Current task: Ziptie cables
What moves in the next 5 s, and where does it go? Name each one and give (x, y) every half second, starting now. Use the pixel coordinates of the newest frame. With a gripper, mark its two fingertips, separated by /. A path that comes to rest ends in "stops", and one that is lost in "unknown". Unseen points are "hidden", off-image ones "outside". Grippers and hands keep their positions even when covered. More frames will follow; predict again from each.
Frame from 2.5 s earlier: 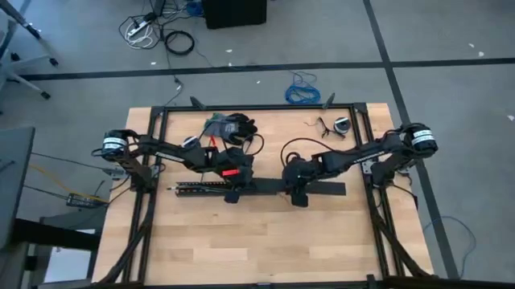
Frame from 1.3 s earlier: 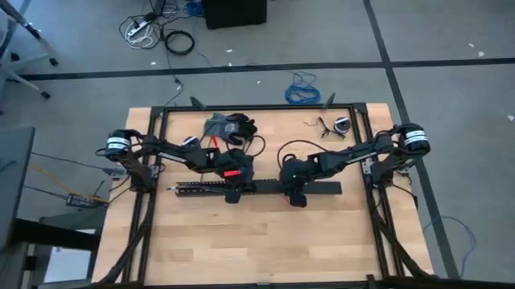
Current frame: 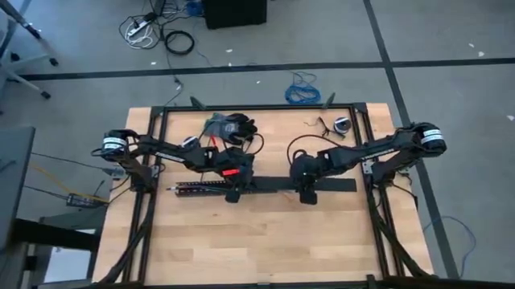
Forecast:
left gripper: (248, 190)/(249, 180) (252, 189)/(253, 181) (255, 189)/(257, 181) (256, 189)/(257, 181) (256, 188)/(257, 181) (256, 188)/(257, 181) (256, 188)/(257, 181) (256, 188)/(257, 181) (256, 189)/(257, 181) (256, 195)/(257, 181) (257, 202)/(259, 179)

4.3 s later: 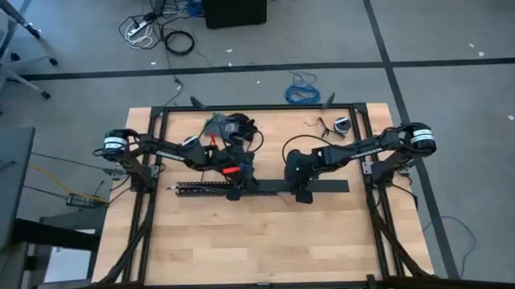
flat black duct cover: (297, 185) (297, 185) (297, 186) (298, 187) (299, 189) (297, 193) (295, 195) (292, 196) stops
black slotted duct with cables: (228, 189) (228, 189) (228, 188) (228, 187) (229, 184) (231, 179) stops
black zip tie: (240, 167) (240, 167) (240, 167) (240, 167) (241, 165) (243, 161) stops
left gripper: (255, 190)/(257, 181) (257, 202)/(257, 180) (258, 201)/(260, 178) (258, 198)/(262, 178) (258, 194)/(262, 180) (258, 193)/(262, 179) (258, 193)/(262, 179) (258, 193)/(262, 179) (255, 195)/(260, 177) (252, 197)/(258, 176) (249, 188)/(254, 168)

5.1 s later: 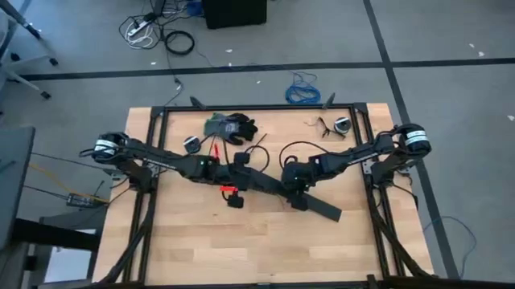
flat black duct cover: (291, 193) (292, 194) (292, 193) (291, 193) (292, 191) (297, 195) (304, 195) (305, 187) (306, 196) (299, 203) (298, 210)
left gripper: (249, 186)/(253, 166) (247, 186)/(251, 170) (247, 186)/(251, 171) (247, 186)/(251, 172) (246, 186)/(250, 172) (247, 186)/(251, 172) (249, 184)/(252, 173) (248, 179)/(248, 169) (244, 178)/(248, 166) stops
right gripper: (287, 199)/(291, 187) (289, 200)/(293, 188) (289, 199)/(293, 187) (289, 199)/(289, 189) (289, 195)/(289, 189) (292, 197)/(293, 191) (298, 197)/(299, 191) (301, 189)/(303, 182) (300, 194)/(303, 189) (290, 193)/(293, 188) (282, 184)/(281, 175)

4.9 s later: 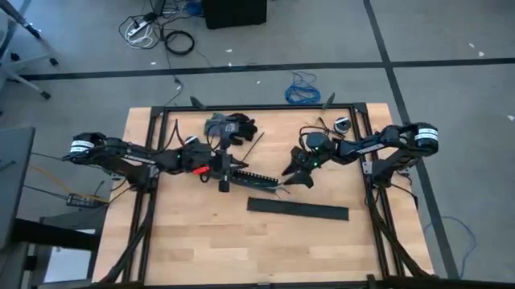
flat black duct cover: (298, 210) (298, 210) (298, 210) (298, 210) (298, 210) (293, 210) (297, 212) (292, 173) (280, 150) (271, 144) (267, 145)
left gripper: (243, 177)/(249, 165) (240, 173)/(247, 159) (238, 170)/(245, 152) (236, 168)/(244, 150) (235, 171)/(243, 153) (234, 172)/(242, 155) (229, 174)/(239, 154) (223, 172)/(234, 151) (229, 158)/(236, 138) (240, 143)/(243, 124) (244, 140)/(246, 128)
right gripper: (282, 184)/(282, 175) (281, 184)/(280, 175) (280, 185)/(278, 174) (283, 196)/(281, 185) (286, 203)/(287, 191) (284, 211)/(286, 200) (286, 212)/(286, 205) (287, 174)/(290, 167) (280, 154)/(284, 147) (274, 149)/(276, 139) (269, 151)/(268, 137)

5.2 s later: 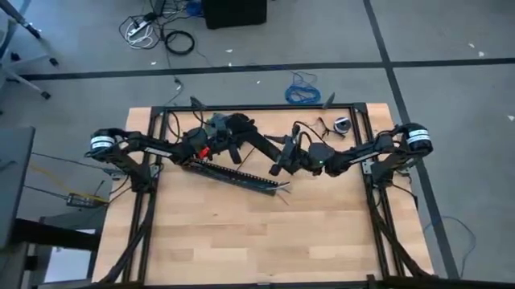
flat black duct cover: (266, 146) (263, 156) (261, 167) (259, 166) (258, 165) (257, 165) (257, 167) (257, 167) (255, 164) (255, 161) (256, 168)
left gripper: (245, 138)/(247, 130) (245, 149)/(247, 143) (244, 159)/(246, 156) (247, 161)/(249, 158) (248, 161)/(250, 158) (248, 162)/(250, 159) (248, 163)/(250, 160) (248, 163)/(251, 160) (247, 159)/(252, 153) (244, 153)/(253, 138) (235, 151)/(244, 135)
right gripper: (266, 152)/(264, 136) (272, 154)/(269, 141) (277, 156)/(274, 146) (269, 162)/(262, 152) (263, 168)/(251, 157) (262, 170)/(249, 158) (260, 173)/(250, 161) (259, 174)/(250, 162) (259, 172)/(251, 161) (260, 171)/(252, 160) (261, 165)/(255, 157)

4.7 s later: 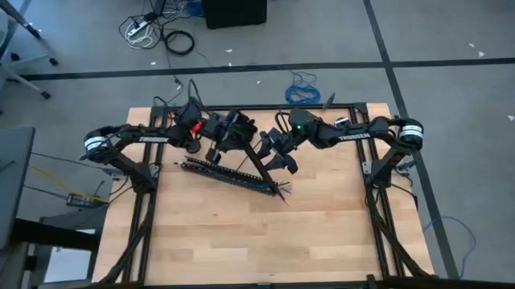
flat black duct cover: (255, 160) (257, 174) (263, 191) (265, 201) (265, 201) (260, 201) (256, 200) (255, 200) (256, 200) (256, 201) (257, 204)
left gripper: (243, 149)/(253, 132) (230, 152)/(238, 137) (227, 152)/(233, 139) (229, 157)/(233, 149) (230, 171)/(235, 162) (230, 178)/(234, 166) (230, 179)/(234, 164) stops
right gripper: (261, 170)/(253, 160) (261, 161)/(257, 156) (264, 169)/(262, 164) (275, 188)/(273, 179) (286, 202)/(284, 189) (286, 209)/(285, 195) (283, 210)/(284, 197) (283, 209)/(284, 196) (283, 209)/(284, 196) (283, 210)/(284, 197) (285, 213)/(286, 200)

